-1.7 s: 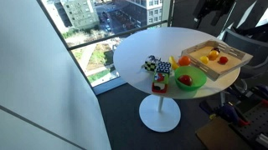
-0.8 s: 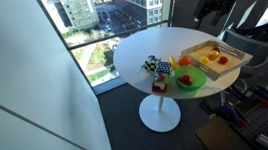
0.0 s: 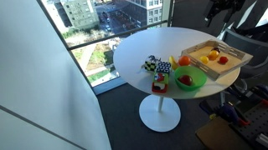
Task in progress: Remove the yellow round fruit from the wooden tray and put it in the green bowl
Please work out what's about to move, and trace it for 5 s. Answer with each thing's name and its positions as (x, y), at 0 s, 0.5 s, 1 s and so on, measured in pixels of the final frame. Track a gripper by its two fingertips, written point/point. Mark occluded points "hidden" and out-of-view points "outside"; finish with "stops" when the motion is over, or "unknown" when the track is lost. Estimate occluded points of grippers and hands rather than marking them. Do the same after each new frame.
gripper: (225, 22)/(207, 27) (230, 28)/(212, 32) (231, 32)/(214, 37) (230, 34)/(214, 40) (229, 36)/(214, 42) (230, 44)/(215, 49) (229, 47)/(214, 51) (224, 49)/(209, 52) (219, 51)/(204, 53) (215, 54)/(201, 56) (214, 55)/(199, 57)

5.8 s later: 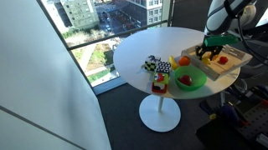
yellow round fruit: (206, 61) (207, 60) (207, 55) (206, 50) (203, 50) (202, 51) (201, 52) (195, 55) (190, 59) (190, 63) (193, 66)
gripper: (210, 60)/(200, 61) (210, 60)/(201, 60) (211, 55)/(202, 55) (210, 49)/(200, 50) (206, 49)/(197, 51) (206, 50)/(197, 52) (204, 51)/(195, 53) (199, 53)/(190, 56) (193, 57)/(184, 60) (191, 61)/(183, 65) (195, 64)/(187, 68)

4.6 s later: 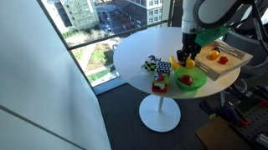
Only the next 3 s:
yellow round fruit: (190, 64) (193, 66) (193, 68) (189, 71) (183, 74) stops
gripper: (192, 62)/(184, 66) (196, 64)/(188, 69) (195, 66)/(188, 70) (194, 65)/(185, 71) (196, 62)/(185, 70) (200, 55)/(187, 61) (206, 48)/(191, 54)

